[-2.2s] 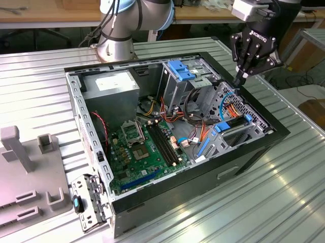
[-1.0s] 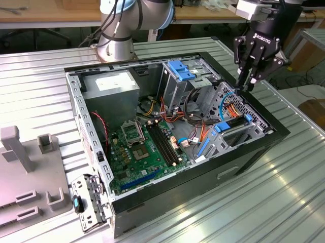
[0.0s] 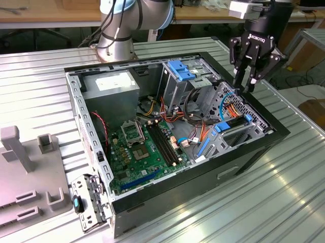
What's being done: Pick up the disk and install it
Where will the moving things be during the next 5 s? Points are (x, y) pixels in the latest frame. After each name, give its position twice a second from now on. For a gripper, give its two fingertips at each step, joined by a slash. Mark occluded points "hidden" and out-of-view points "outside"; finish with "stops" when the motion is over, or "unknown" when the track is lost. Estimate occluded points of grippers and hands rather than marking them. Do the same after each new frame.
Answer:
gripper: (239, 85)/(249, 91) (236, 86)/(246, 91) (239, 89)/(243, 91) (242, 91)/(242, 91) (240, 93)/(244, 95) (241, 96)/(243, 97) (238, 95)/(240, 96) (233, 93)/(235, 94) (239, 100)/(241, 101) (243, 107)/(245, 108) (242, 109)/(243, 110)

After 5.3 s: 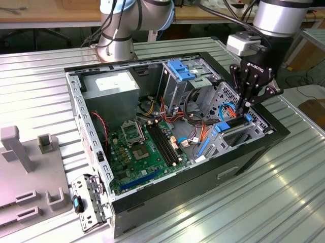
gripper: (242, 109)/(244, 111) (243, 109)/(245, 111) (240, 111)/(242, 113) stops

